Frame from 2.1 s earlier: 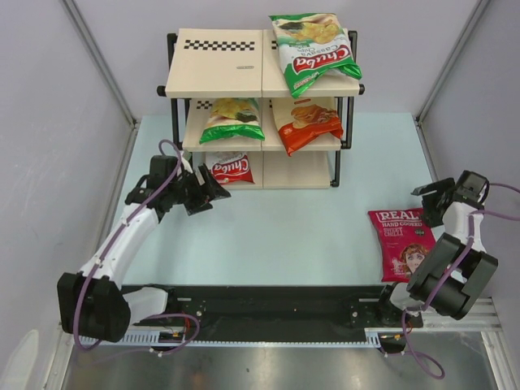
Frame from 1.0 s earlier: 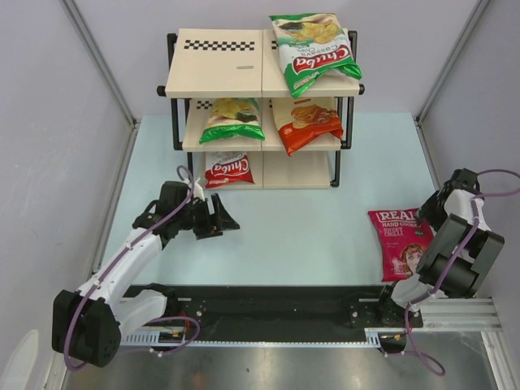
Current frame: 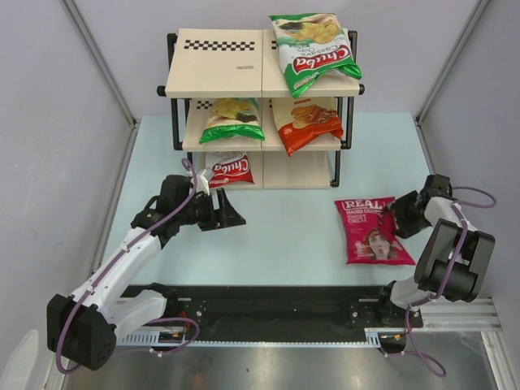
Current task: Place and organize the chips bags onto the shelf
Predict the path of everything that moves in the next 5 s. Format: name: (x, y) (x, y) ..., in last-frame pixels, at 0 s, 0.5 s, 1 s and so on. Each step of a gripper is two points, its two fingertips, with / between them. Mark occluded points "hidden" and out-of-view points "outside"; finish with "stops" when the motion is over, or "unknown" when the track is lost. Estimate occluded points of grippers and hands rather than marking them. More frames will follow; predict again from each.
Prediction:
pink REAL chips bag: (371, 232) (333, 224) (333, 224) (332, 224) (328, 224) (323, 225) (319, 232) (315, 234) (311, 233) (313, 230) (307, 219)
robot's left gripper: (229, 224)/(245, 221) (231, 223)/(246, 219) (234, 213)/(250, 210) (233, 213)/(250, 211) (233, 216)/(250, 213) (239, 223)/(256, 220) (245, 254)/(262, 243) (267, 250)/(282, 233) (285, 245)/(300, 228) (301, 235)/(303, 233) (294, 211)/(294, 211)
robot's right gripper: (382, 214)/(392, 231) (351, 198)/(355, 217) (361, 209)/(372, 228) (353, 211)/(366, 227) (344, 212)/(354, 225) (345, 225)/(345, 225) (345, 236)/(345, 236) (340, 242)/(340, 242) (335, 241)/(335, 241) (335, 241)/(335, 241) (357, 217)/(356, 227)

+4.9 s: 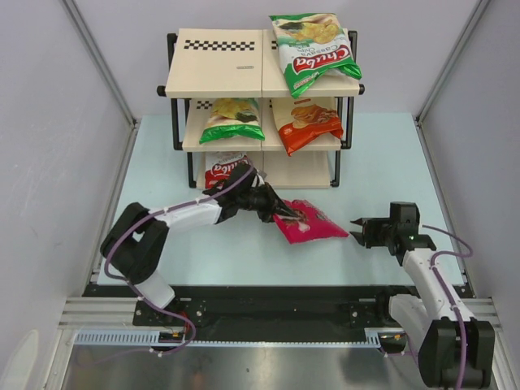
pink REAL chips bag: (307, 222) (306, 204) (299, 189) (294, 178) (291, 184) (291, 184) (293, 179) (295, 174) (296, 171) (294, 162) (293, 165)
robot's left gripper: (297, 216)/(297, 216) (298, 194)/(298, 194) (296, 179)/(296, 179) (292, 176)/(292, 176) (291, 175)/(291, 175) (288, 187)/(288, 187) (288, 179)/(288, 179) (290, 169)/(290, 169) (293, 172)/(293, 172) (294, 162)/(294, 162) (291, 174)/(295, 166)
robot's right gripper: (352, 223)/(351, 232) (371, 202)/(370, 212) (371, 192)/(369, 201) (369, 182)/(367, 191) (366, 183)/(365, 193) (361, 178)/(360, 187) stops

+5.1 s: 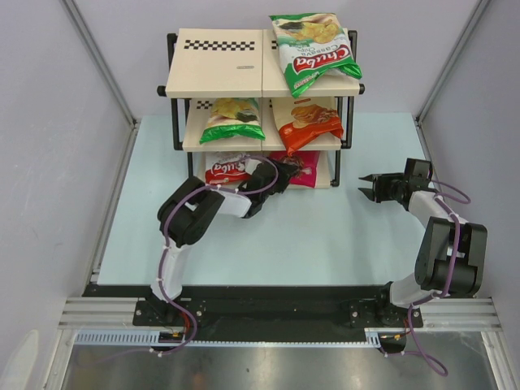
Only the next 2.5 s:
robot's left gripper: (292, 176)/(296, 166) (296, 169)/(296, 169) (303, 166)/(304, 165) (301, 185)/(307, 172) (275, 193)/(286, 179) (217, 206)/(232, 190)
robot's right gripper: (361, 179)/(360, 188) (360, 179)/(360, 188) (362, 180)/(361, 189) (362, 180)/(362, 189) (372, 181)/(372, 192) (367, 172)/(370, 182)

